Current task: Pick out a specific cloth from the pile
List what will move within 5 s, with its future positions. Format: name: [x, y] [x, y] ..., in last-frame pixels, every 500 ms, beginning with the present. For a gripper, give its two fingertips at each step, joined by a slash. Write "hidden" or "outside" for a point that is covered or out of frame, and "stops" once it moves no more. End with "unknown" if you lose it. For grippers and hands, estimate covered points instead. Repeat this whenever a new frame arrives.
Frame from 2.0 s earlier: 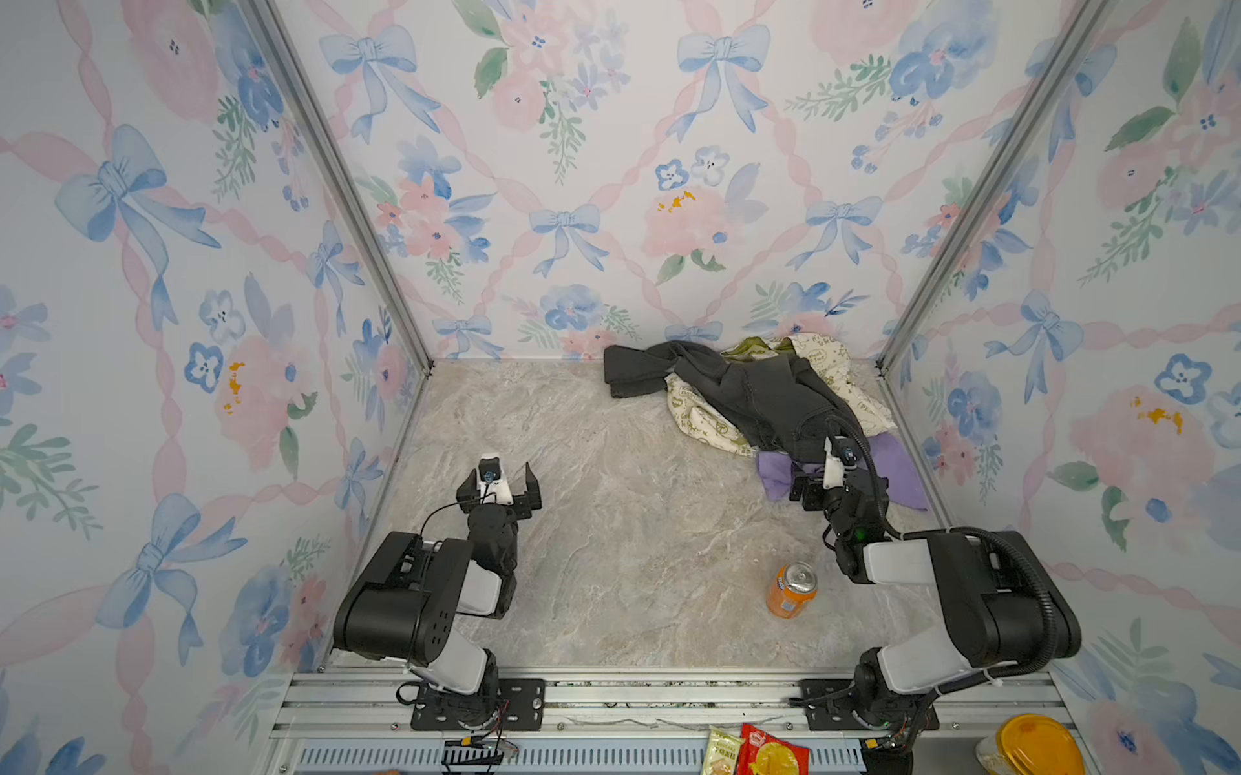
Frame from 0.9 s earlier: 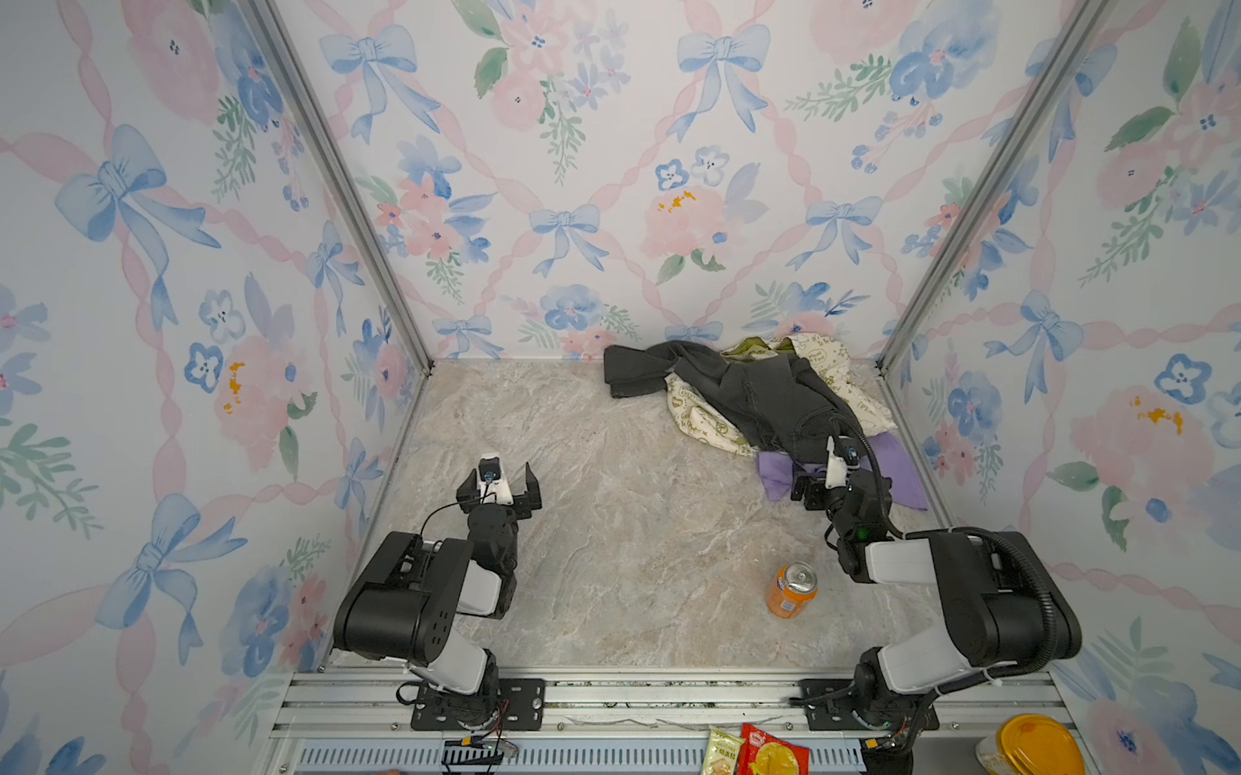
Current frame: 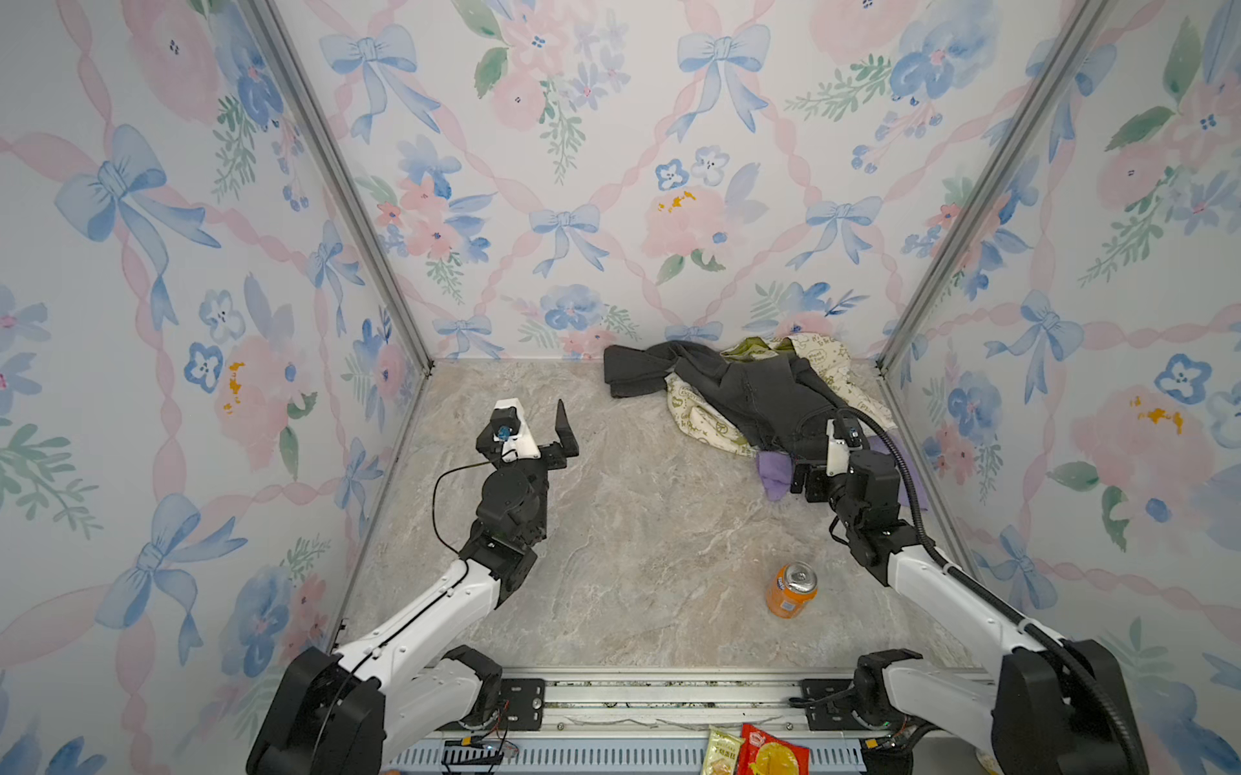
purple cloth: [844, 471] [844, 471] [843, 471] [841, 471] [839, 474] [831, 484] [844, 476] [823, 436] [779, 382] [652, 433] [652, 479]
left gripper: [493, 411]/[560, 399] [531, 444]/[599, 449] [535, 467]/[603, 477] [535, 471]/[601, 480] [529, 473]/[597, 480] stops
right gripper: [793, 457]/[845, 449] [801, 467]/[844, 459] [791, 473]/[827, 467] [793, 473]/[808, 469] [798, 468]/[808, 464] [823, 432]/[833, 429] [853, 394]/[862, 389] [829, 337]/[835, 329] [778, 275]/[781, 265] [635, 331]/[639, 320] [597, 409]/[620, 386]

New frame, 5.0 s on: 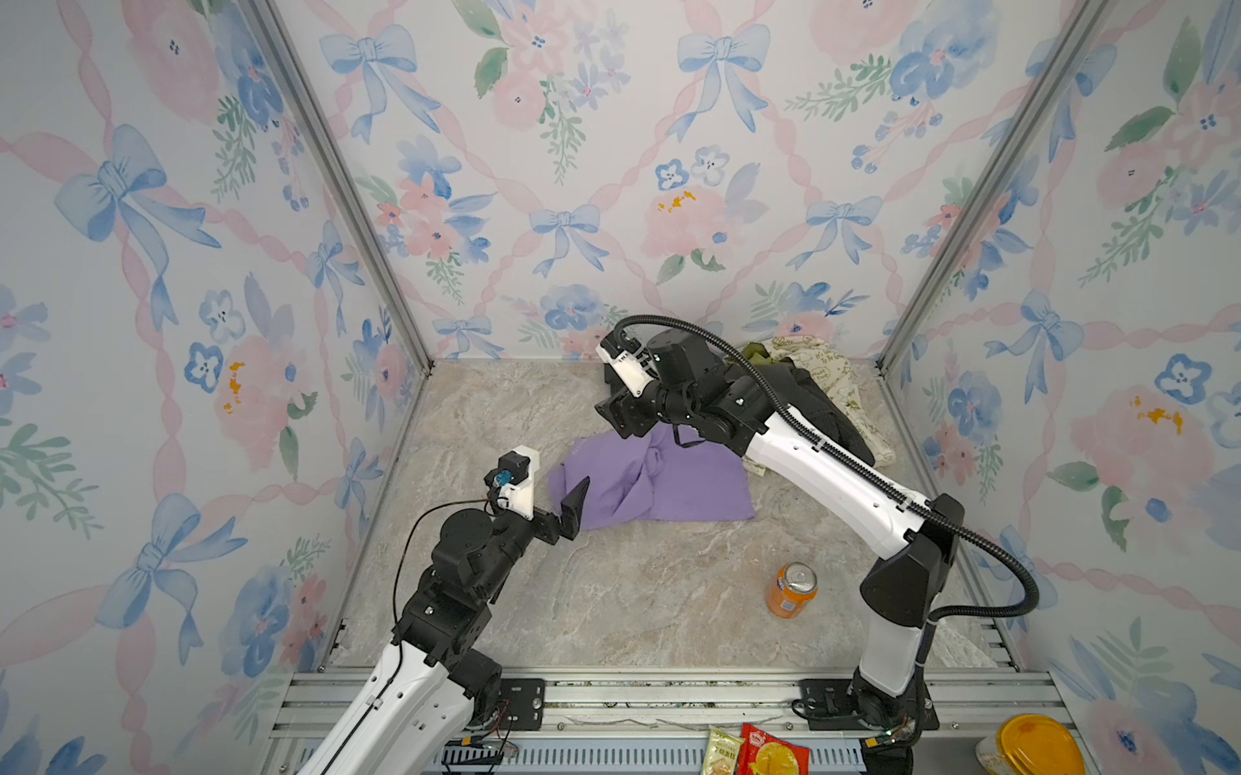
purple cloth: [652, 479] [652, 476] [653, 475] [656, 474] [658, 473] [623, 439] [550, 377] [513, 366] [522, 403] [532, 441] [533, 446]
left gripper: [520, 471]/[589, 477] [556, 471]/[611, 479] [617, 481]/[650, 487] [642, 473]/[664, 475] [642, 454]/[657, 454] [594, 383]/[606, 383] [536, 313]/[548, 313] [519, 331]/[534, 331] [523, 417]/[544, 418] [527, 504]/[553, 505] [491, 445]/[541, 439]
right gripper: [597, 409]/[620, 386] [665, 438]/[689, 418] [722, 450]/[748, 435] [747, 458]/[776, 444] [751, 462]/[780, 448] [749, 461]/[778, 448] [742, 456]/[771, 443] [738, 457]/[768, 444] [737, 465]/[767, 452] [735, 474]/[766, 460] [742, 475]/[773, 463]

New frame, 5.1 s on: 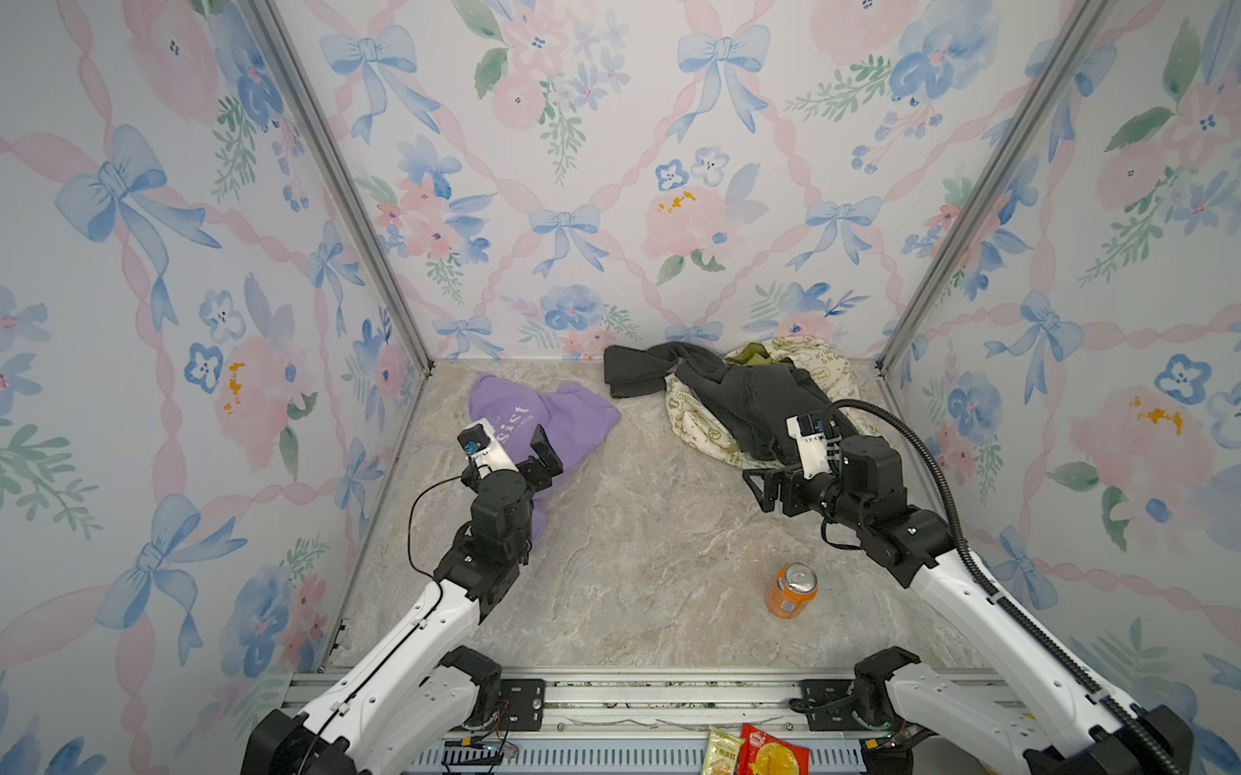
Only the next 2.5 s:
left gripper: [485, 434]/[539, 426] [525, 436]/[566, 428] [537, 484]/[570, 479] [505, 460]/[550, 452] [470, 468]/[521, 459] [469, 476]/[521, 467]
right gripper: [743, 475]/[774, 463] [756, 471]/[795, 461] [754, 471]/[791, 461] [776, 470]/[815, 461] [816, 470]/[862, 465] [808, 475]/[861, 471]

